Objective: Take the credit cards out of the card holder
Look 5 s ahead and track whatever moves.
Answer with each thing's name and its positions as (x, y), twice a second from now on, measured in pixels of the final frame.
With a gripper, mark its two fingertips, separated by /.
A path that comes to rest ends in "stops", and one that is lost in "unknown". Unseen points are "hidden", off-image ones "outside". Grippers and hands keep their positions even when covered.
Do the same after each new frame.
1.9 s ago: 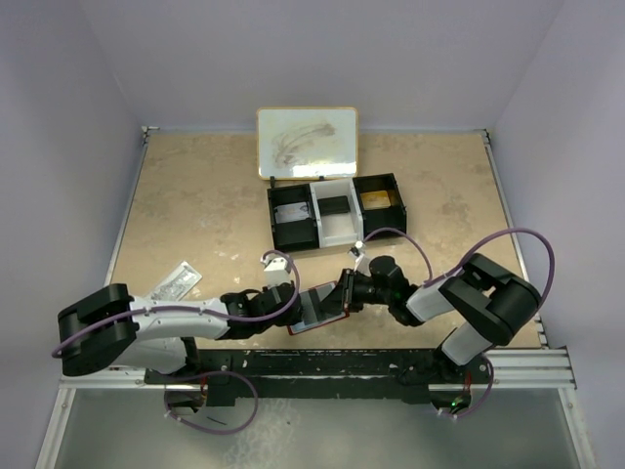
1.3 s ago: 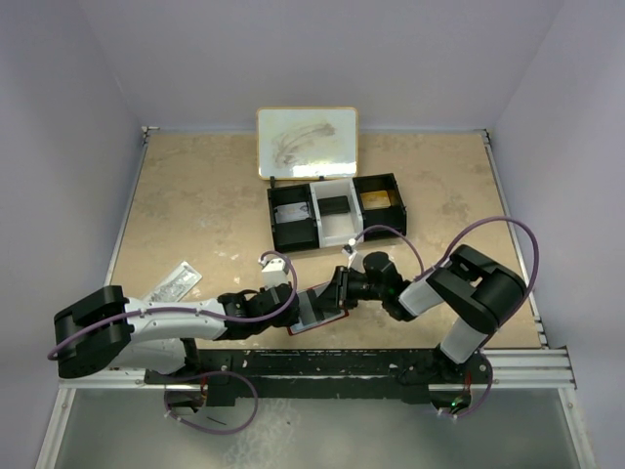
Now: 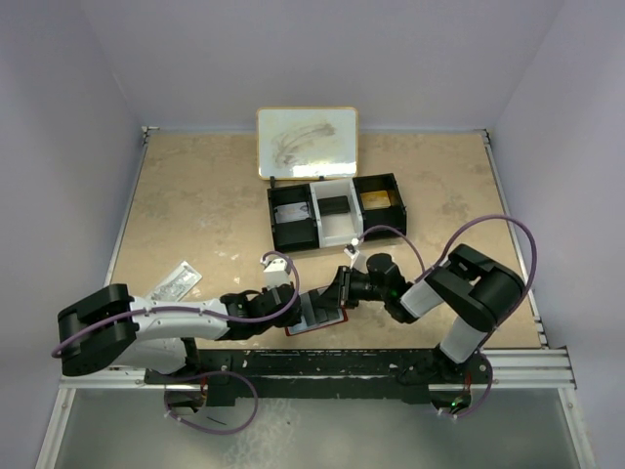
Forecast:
black credit card: (325, 304) (325, 304) (325, 298) (332, 278) (345, 270) (353, 254) (370, 224) (382, 198) (370, 192) (333, 205) (330, 207)
robot's left gripper: (301, 310)/(302, 310) (302, 310)/(303, 310) (300, 310)/(302, 310) (292, 308)/(300, 308) (266, 280)/(292, 279) (200, 246)/(228, 239) (182, 243)/(211, 233) stops
robot's right gripper: (314, 302)/(316, 303) (312, 306)/(313, 306) (318, 299)/(318, 299) (334, 276)/(334, 276) (348, 269)/(348, 269) (351, 260)/(351, 260) (364, 226)/(364, 226) (382, 199)/(382, 199) (375, 187)/(375, 187) (345, 199)/(345, 199) (338, 199)/(338, 199)

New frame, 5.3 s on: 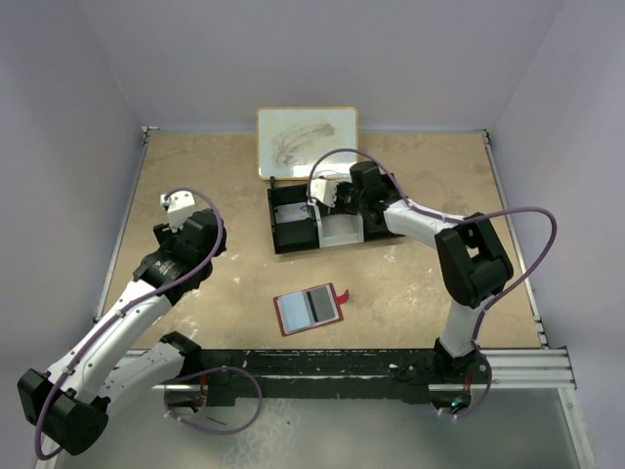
robot's left gripper: (180, 245)/(209, 235) (180, 245)/(209, 235) (180, 245)/(209, 235) (182, 245)/(211, 236) (184, 246)/(213, 238) (186, 246)/(214, 238) (188, 246)/(217, 238) (214, 247)/(241, 243) (243, 253)/(269, 249) (269, 269)/(295, 269) (282, 274)/(305, 275)
robot's right gripper: (335, 198)/(335, 198) (331, 196)/(331, 196) (331, 197)/(331, 197) (333, 198)/(333, 195) (328, 207)/(330, 193) (324, 206)/(328, 189) (327, 186)/(346, 170) (329, 279)/(352, 273) (349, 274)/(371, 276) (323, 320)/(341, 322) (319, 318)/(336, 325)

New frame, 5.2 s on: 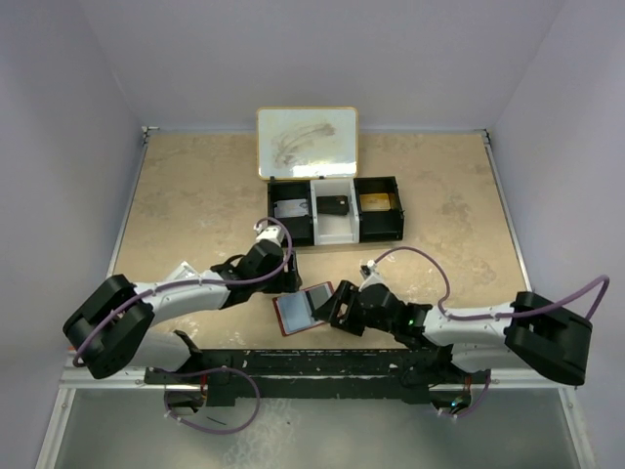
red card holder: (308, 309) (312, 308) (316, 306) (327, 305) (331, 303) stops
black credit card: (319, 303) (314, 299) (309, 295) (314, 296) (317, 297) stops
robot's left gripper: (279, 283)/(301, 283) (281, 296)/(298, 295) (295, 312)/(310, 312) (322, 318)/(338, 318) (309, 317)/(326, 318) (280, 312)/(303, 313) (280, 310)/(304, 311) (293, 290)/(311, 290) (306, 291)/(321, 292) (310, 290)/(322, 291) (309, 294)/(316, 295)
robot's right gripper: (314, 314)/(330, 322) (316, 286)/(332, 293) (305, 277)/(323, 279) (297, 278)/(313, 276) (318, 267)/(337, 269) (316, 292)/(328, 295) (317, 295)/(326, 298) (321, 296)/(329, 300) (326, 295)/(332, 297) (322, 301)/(327, 303) (325, 300)/(330, 303)

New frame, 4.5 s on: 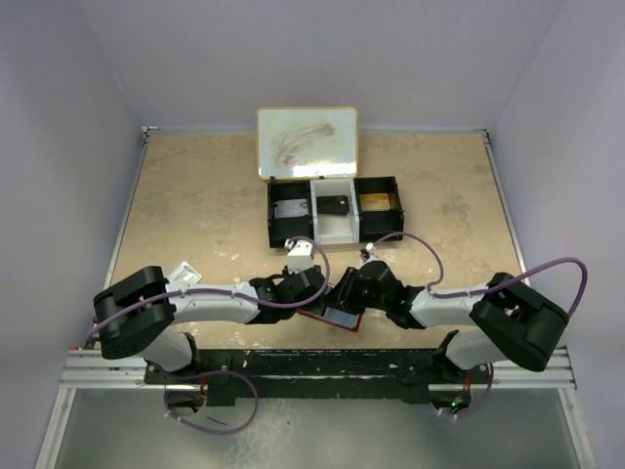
robot's left gripper: (310, 291)/(321, 291) (309, 294)/(316, 295) (310, 295)/(315, 296) (310, 296)/(314, 297) (310, 296)/(314, 297) (310, 296)/(314, 297) (310, 296)/(313, 296) (310, 296)/(313, 296) (310, 296)/(313, 296) (310, 296)/(313, 296) (324, 304)/(329, 304)

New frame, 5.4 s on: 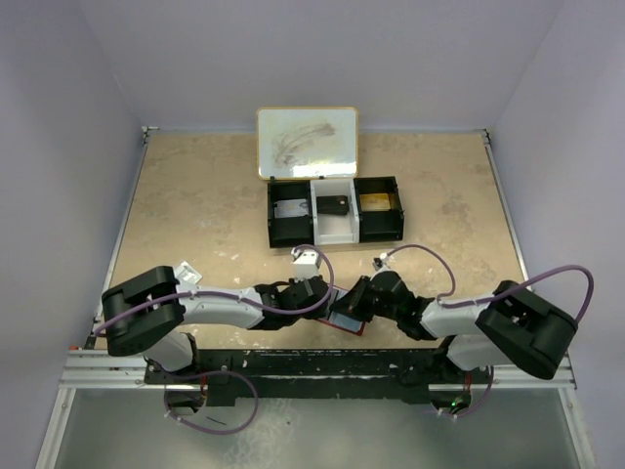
robot's left gripper: (320, 302)/(325, 303) (320, 303)/(325, 303) (315, 300)/(320, 300) (315, 300)/(319, 301) (315, 300)/(319, 301) (314, 300)/(318, 301) (313, 300)/(317, 300) (310, 300)/(314, 300) stops

